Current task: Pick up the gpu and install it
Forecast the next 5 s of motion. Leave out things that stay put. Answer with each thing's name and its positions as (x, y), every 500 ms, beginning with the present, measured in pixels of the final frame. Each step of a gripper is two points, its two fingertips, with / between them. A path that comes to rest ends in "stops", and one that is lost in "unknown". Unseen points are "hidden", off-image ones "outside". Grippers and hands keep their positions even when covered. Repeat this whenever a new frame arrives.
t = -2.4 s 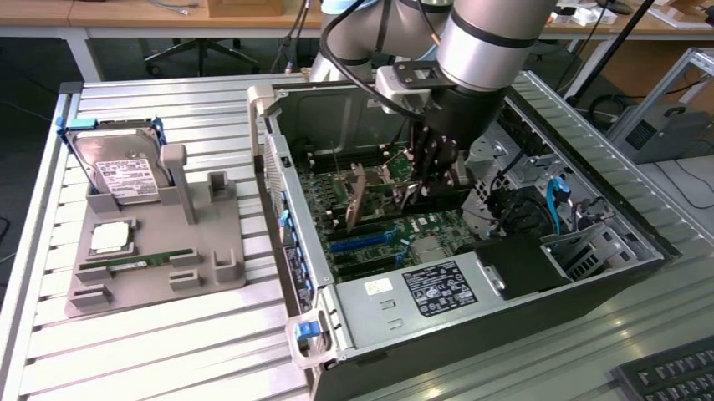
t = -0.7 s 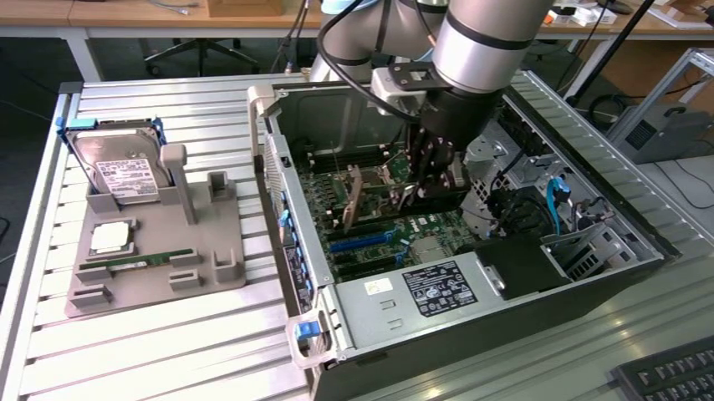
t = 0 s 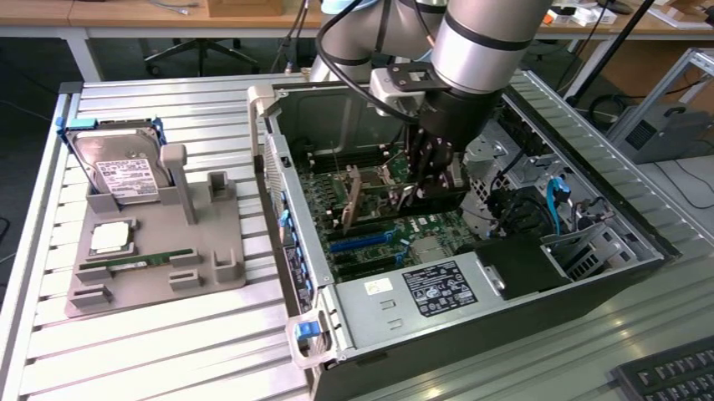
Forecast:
graphics card: (409, 203) (408, 204) (406, 205) (404, 206) (402, 208) (399, 208) stops

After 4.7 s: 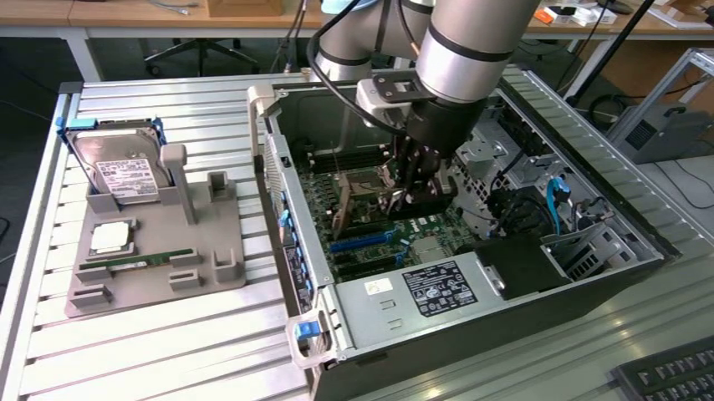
graphics card: (397, 209) (395, 211) (392, 212) (389, 213) (386, 214) (383, 215) (378, 217) (373, 220) (368, 223) (362, 226) (361, 226)
gripper: (399, 196)/(404, 206) (397, 197)/(401, 207) (395, 198)/(399, 208) (393, 199)/(397, 209) (389, 201)/(394, 211) (386, 203)/(390, 213) (381, 205)/(385, 215) (376, 208)/(380, 218) (369, 211)/(373, 221) (363, 215)/(366, 225) (360, 218)/(364, 228)

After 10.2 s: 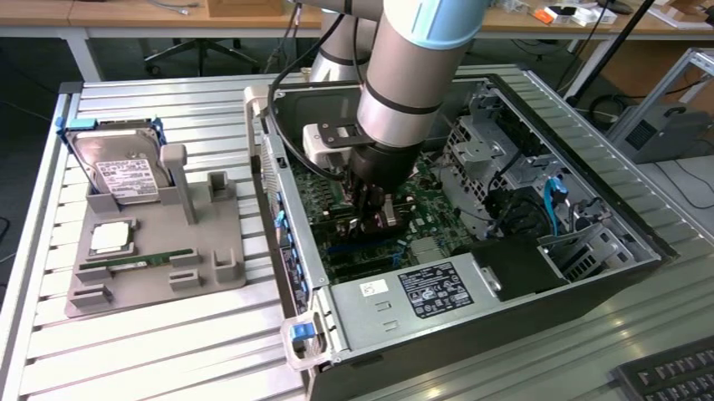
gripper: (354, 223)/(358, 233) (354, 224)/(358, 234) (354, 224)/(358, 234) (354, 225)/(358, 235) (353, 222)/(358, 237) (352, 220)/(359, 238) (355, 210)/(362, 229) (358, 212)/(361, 218) (372, 212)/(372, 213) (386, 210)/(386, 210) (392, 209)/(393, 209)

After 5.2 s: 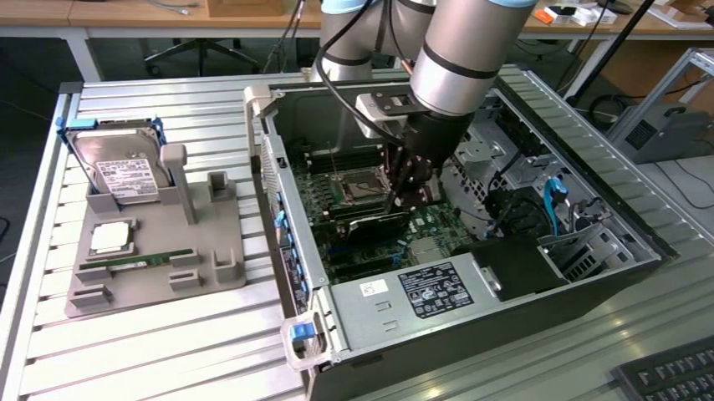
gripper: (392, 209)/(393, 209) (392, 209)/(393, 209) (389, 209)/(389, 210) (378, 212)/(378, 212) (369, 214)/(369, 214) (358, 215)/(358, 216) (349, 219)/(349, 219) stops

